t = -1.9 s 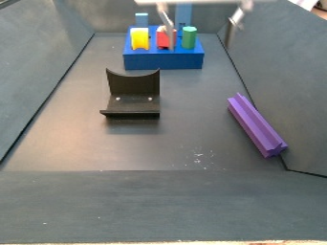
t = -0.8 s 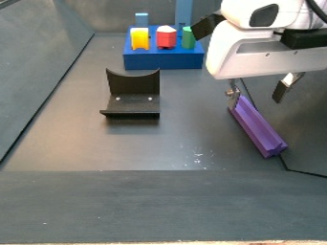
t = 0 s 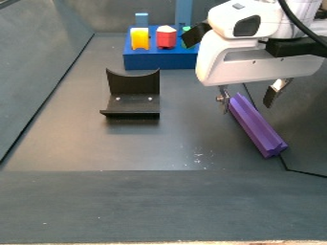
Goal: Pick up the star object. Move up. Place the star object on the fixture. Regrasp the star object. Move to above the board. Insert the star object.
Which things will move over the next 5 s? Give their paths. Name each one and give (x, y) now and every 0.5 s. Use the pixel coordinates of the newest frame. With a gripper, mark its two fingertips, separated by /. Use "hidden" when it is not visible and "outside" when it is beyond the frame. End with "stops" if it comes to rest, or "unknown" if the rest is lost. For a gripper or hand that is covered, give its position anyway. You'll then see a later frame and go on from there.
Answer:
purple star peg: (256, 125) (256, 125) (256, 125) (256, 125) (255, 125) (253, 126) (252, 122) (253, 118) (259, 107) (264, 95) (270, 81)
gripper: (225, 111)/(263, 106) (215, 107)/(250, 101) (222, 116)/(254, 108) (224, 118)/(255, 109) (220, 119)/(251, 111) (228, 117)/(242, 113) (225, 114)/(239, 110) (226, 112)/(240, 108) (230, 100)/(244, 97) (232, 88)/(247, 85) (236, 75)/(251, 72)

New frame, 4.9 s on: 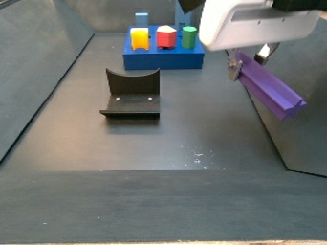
purple star peg: (269, 85) (277, 67) (282, 49) (272, 38) (241, 39) (222, 36) (203, 33) (189, 31) (175, 31) (163, 31) (151, 32)
gripper: (235, 78)/(250, 74) (240, 63)/(256, 60) (245, 47)/(262, 44) (235, 35)/(253, 35) (217, 33)/(236, 35) (200, 33)/(219, 35) (185, 27)/(203, 29) (174, 21)/(192, 22) (162, 17)/(180, 17) (153, 14)/(171, 13) (141, 13)/(160, 12)

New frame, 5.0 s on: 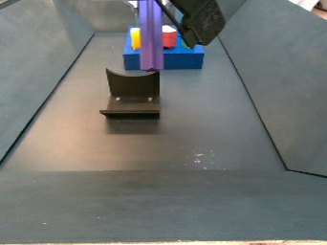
purple star peg: (151, 32) (144, 38) (137, 45) (136, 55) (135, 66) (134, 76) stops
gripper: (141, 13)/(160, 12) (132, 12)/(150, 13) (127, 26)/(145, 26) (127, 50)/(143, 50) (117, 59)/(153, 59) (113, 39)/(151, 39) (109, 12)/(151, 12) outside outside stops

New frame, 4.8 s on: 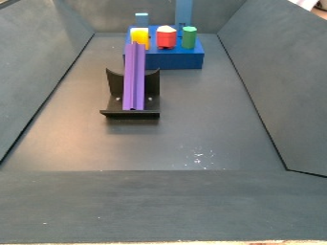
purple star peg: (134, 76) (134, 76) (134, 76) (134, 76) (134, 76) (134, 76) (134, 76) (133, 72) (129, 50) (127, 28) (130, 17)
gripper: outside outside outside outside (108, 2)/outside (112, 30)/(152, 27) (114, 52)/(151, 49) (124, 57)/(140, 56) (122, 33)/(139, 33) (119, 7)/(139, 7) outside

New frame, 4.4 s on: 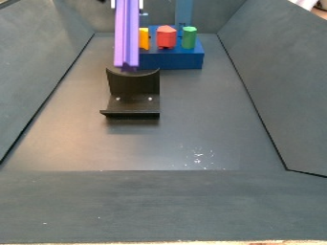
purple star peg: (127, 31) (129, 19) (132, 7) (134, 1) hidden hidden (186, 0) (191, 3) (191, 6) (191, 9) (188, 11)
gripper: (120, 13)/(139, 13) outside outside outside outside outside outside outside outside outside outside

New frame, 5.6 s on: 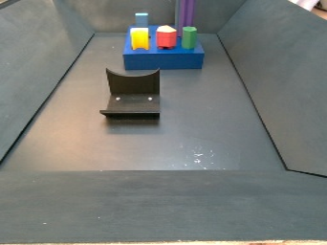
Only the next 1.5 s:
gripper: outside outside outside (180, 2)/(191, 4)

